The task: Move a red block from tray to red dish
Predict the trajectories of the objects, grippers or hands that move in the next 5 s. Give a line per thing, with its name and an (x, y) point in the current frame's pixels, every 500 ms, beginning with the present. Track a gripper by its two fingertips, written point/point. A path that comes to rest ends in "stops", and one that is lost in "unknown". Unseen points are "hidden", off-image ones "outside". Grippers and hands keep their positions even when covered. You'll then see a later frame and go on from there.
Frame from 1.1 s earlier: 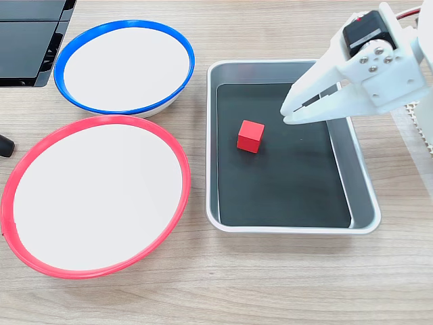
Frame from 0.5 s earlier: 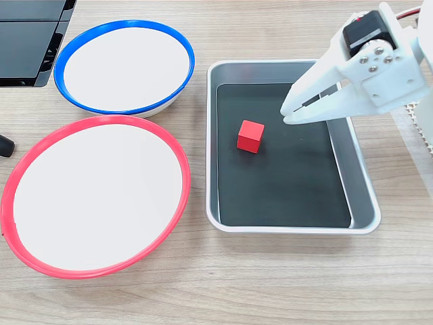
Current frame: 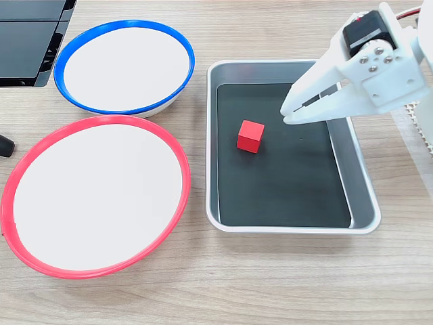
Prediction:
red block: (250, 137) (250, 137) (250, 137) (250, 137) (250, 137) (250, 137) (250, 136) (232, 129) (126, 94) (65, 191) (113, 188)
gripper: (284, 98)/(284, 98) (284, 98)/(284, 98) (283, 47)/(283, 47) (293, 78)/(292, 78) (267, 107)/(251, 104) (268, 129)/(239, 125) (261, 148)/(239, 145) (271, 143)/(259, 141) (132, 116)/(115, 109) (69, 210)/(53, 208) (120, 195)/(107, 195)

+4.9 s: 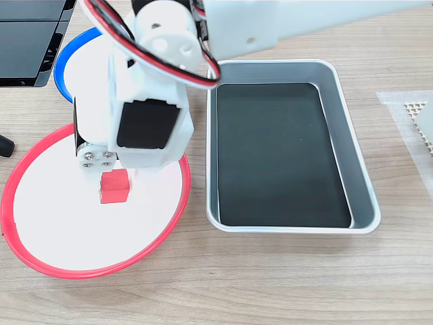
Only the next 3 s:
red block: (115, 186) (104, 197) (99, 198) stops
gripper: (122, 198)/(108, 198) (121, 198)/(62, 200) (34, 116)/(1, 99) outside (282, 100)/(282, 100) stops

